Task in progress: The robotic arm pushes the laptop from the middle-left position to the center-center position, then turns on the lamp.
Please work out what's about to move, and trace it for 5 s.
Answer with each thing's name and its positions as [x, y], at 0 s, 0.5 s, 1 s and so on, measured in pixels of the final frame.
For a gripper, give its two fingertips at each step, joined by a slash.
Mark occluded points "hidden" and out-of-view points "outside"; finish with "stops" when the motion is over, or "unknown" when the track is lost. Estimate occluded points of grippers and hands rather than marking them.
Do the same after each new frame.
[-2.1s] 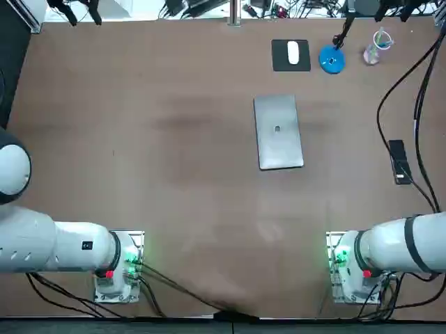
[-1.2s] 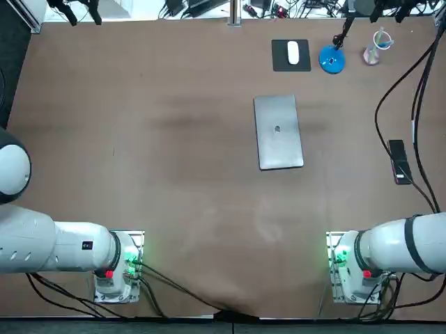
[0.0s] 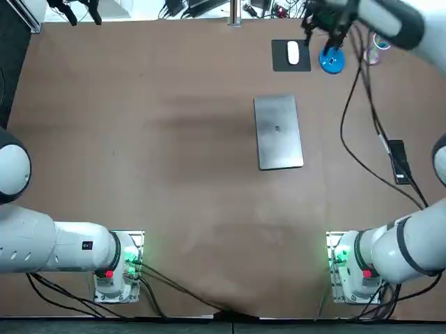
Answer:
right gripper: [306, 45]/[325, 54] [274, 74]/[287, 90] [266, 89]/[272, 109] [260, 100]/[265, 120] [258, 108]/[261, 129] [254, 117]/[258, 138] [254, 121]/[257, 141] [254, 124]/[257, 144] [254, 125]/[257, 145] [256, 125]/[259, 145] [262, 125]/[265, 145]

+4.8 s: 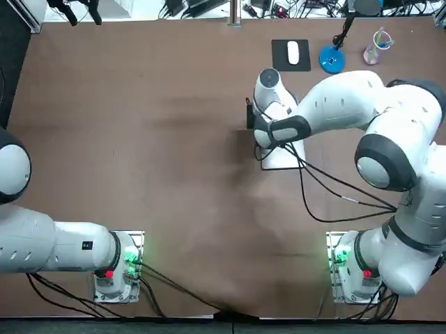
closed silver laptop: [280, 131] [289, 131] [298, 131] [305, 130] [312, 129] [320, 129] [325, 129] stops
right gripper: [258, 125]/[261, 145] [266, 125]/[269, 145] [274, 125]/[277, 145] [281, 124]/[284, 144] [288, 124]/[291, 144] [296, 124]/[300, 145] [302, 124]/[305, 144] [304, 124]/[307, 144] [304, 111]/[307, 130] [298, 82]/[305, 95] [302, 72]/[307, 77]

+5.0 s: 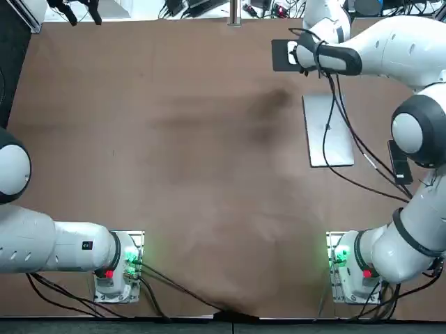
right gripper: [302, 72]/[307, 77] [314, 61]/[318, 63] [324, 58]/[327, 59] [325, 60]/[328, 61] [326, 61]/[329, 63] [327, 63]/[330, 64] [328, 64]/[330, 65] [328, 64]/[330, 65] [329, 62]/[332, 63] [329, 56]/[333, 58] [326, 46]/[335, 49]

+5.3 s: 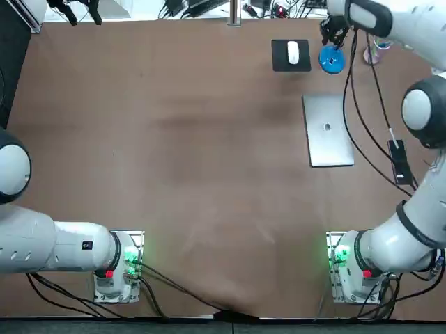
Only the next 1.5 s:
right gripper: [324, 43]/[338, 47] [332, 30]/[346, 30] [350, 25]/[369, 23] [367, 19]/[391, 17]

